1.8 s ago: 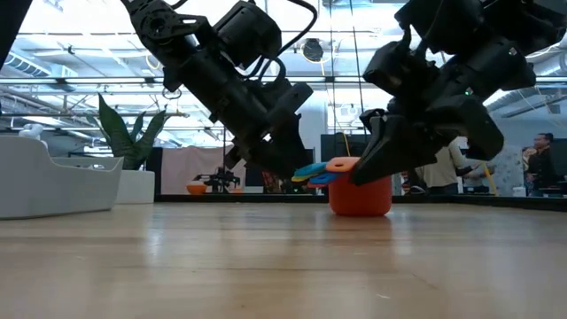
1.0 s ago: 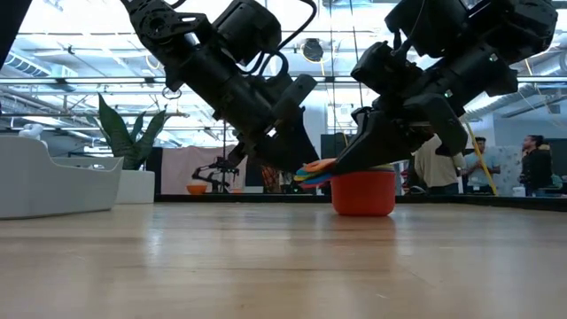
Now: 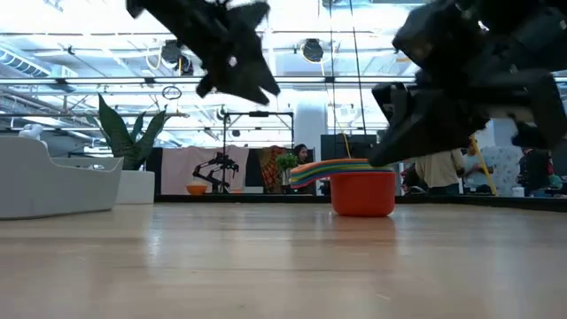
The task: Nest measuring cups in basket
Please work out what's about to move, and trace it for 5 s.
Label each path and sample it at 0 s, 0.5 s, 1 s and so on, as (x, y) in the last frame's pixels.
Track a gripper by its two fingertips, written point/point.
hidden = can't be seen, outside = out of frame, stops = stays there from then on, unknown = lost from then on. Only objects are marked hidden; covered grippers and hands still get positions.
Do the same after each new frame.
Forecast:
small purple measuring spoon: hidden hidden hidden hidden hidden hidden hidden hidden (126, 147) (230, 118) (303, 104)
robot's left gripper: (271, 104)/(281, 95) (138, 120)/(148, 109) outside outside outside outside outside outside (163, 136)/(163, 135) (289, 86)/(289, 86) (328, 88)/(328, 88)
robot's right gripper: (372, 164)/(372, 164) (418, 209)/(418, 209) (445, 183)/(445, 183) (441, 164)/(441, 164) (447, 164)/(447, 164) (448, 166)/(448, 166) (451, 166)/(451, 166) (451, 166)/(450, 166) (454, 171)/(454, 171) (453, 140)/(453, 140) (452, 137)/(452, 137)

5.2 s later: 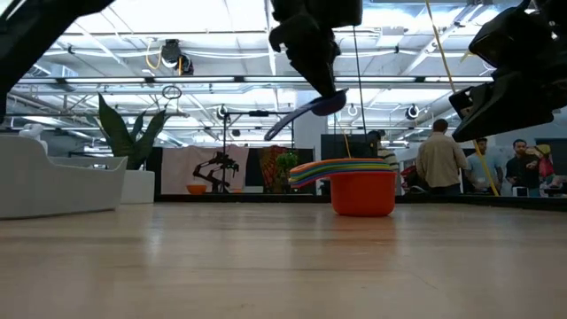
small purple measuring spoon: (314, 107) (344, 112) (346, 125) (345, 139) (348, 159) stops
robot's left gripper: (334, 100)/(334, 100) (362, 102)/(362, 102) (364, 117)/(364, 117) (365, 124)/(364, 124) (365, 123)/(364, 124) (356, 126)/(355, 127) (350, 97)/(352, 96) (322, 110)/(341, 105) (318, 151)/(347, 150) (317, 172)/(341, 175) (320, 173)/(345, 176)
robot's right gripper: (456, 138)/(456, 138) (459, 138)/(459, 138) (461, 138)/(461, 138) (464, 139)/(464, 139) (472, 138)/(472, 138) (471, 141)/(471, 141) (474, 162)/(472, 162) (475, 162)/(466, 163) (477, 165)/(468, 166) stops

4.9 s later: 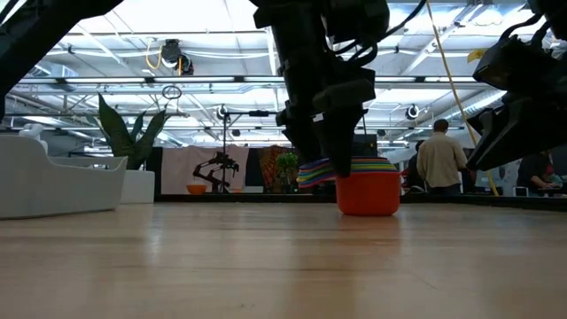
red measuring cup with nested colorful cups: (359, 185) (359, 185) (359, 185) (359, 185) (359, 185) (334, 173) (316, 158) (307, 161) (278, 102) (178, 87) (118, 96)
small purple measuring spoon: (349, 163) (349, 163) (349, 163) (349, 163) (349, 162) (327, 150) (312, 133) (303, 136) (273, 79) (172, 65) (111, 72)
robot's left gripper: (320, 172)/(345, 175) (309, 193)/(332, 200) (315, 191)/(339, 198) (322, 195)/(331, 197) (317, 196)/(326, 198) (294, 172)/(302, 175) (271, 159)/(278, 162) (270, 160)/(276, 163) (247, 107)/(254, 107) (149, 94)/(158, 92) (77, 98)/(88, 100)
robot's right gripper: (478, 167)/(470, 168) (479, 167)/(471, 168) (478, 167)/(471, 168) (478, 166)/(471, 168) (478, 166)/(471, 168) (483, 178)/(476, 179) (499, 191)/(491, 193) stops

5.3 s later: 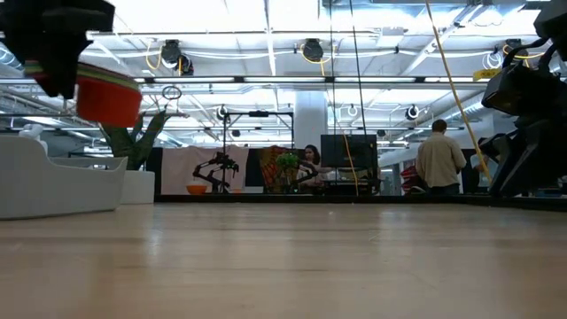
red measuring cup with nested colorful cups: (97, 92) (60, 118) (50, 142) (51, 147) (55, 157) (54, 160) (51, 169) (48, 183) stops
small purple measuring spoon: (90, 67) (53, 91) (42, 114) (43, 120) (48, 129) (48, 132) (45, 140) (40, 158) stops
robot's left gripper: (55, 96)/(68, 99) (10, 122)/(26, 124) outside/(12, 148) outside/(19, 155) (6, 162)/(28, 164) (8, 164)/(32, 167) (1, 168)/(26, 171) outside/(14, 201) outside/(4, 198) outside/(6, 198) outside/(22, 198)

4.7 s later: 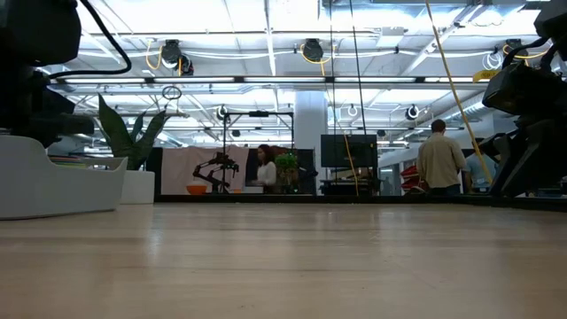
robot's left gripper: outside/(10, 197) outside/(25, 198) outside/(23, 195) outside/(37, 176) outside/(36, 174) (22, 110)/(64, 115) (152, 72)/(173, 62) (163, 131)/(164, 131) (139, 157)/(139, 157) (116, 165)/(116, 165) (86, 189)/(86, 189)

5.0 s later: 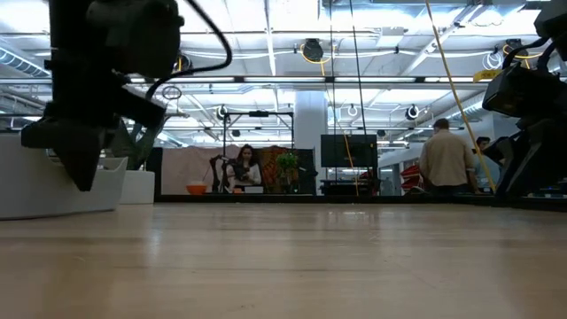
robot's left gripper: (86, 189)/(86, 189) (84, 196)/(84, 196) (107, 192)/(107, 192) (88, 201)/(88, 201) (102, 196)/(102, 196) (97, 187)/(97, 187) (112, 174)/(112, 174) (212, 59)/(212, 59) (153, 7)/(153, 7) (130, 14)/(130, 14) outside
robot's right gripper: (509, 194)/(500, 196) (509, 194)/(499, 196) (509, 193)/(500, 196) (514, 194)/(504, 197) (513, 194)/(504, 197) (513, 194)/(504, 197) (513, 194)/(503, 197) (496, 174)/(487, 178) (473, 73)/(467, 77) (480, 49)/(480, 49) (478, 29)/(478, 29)

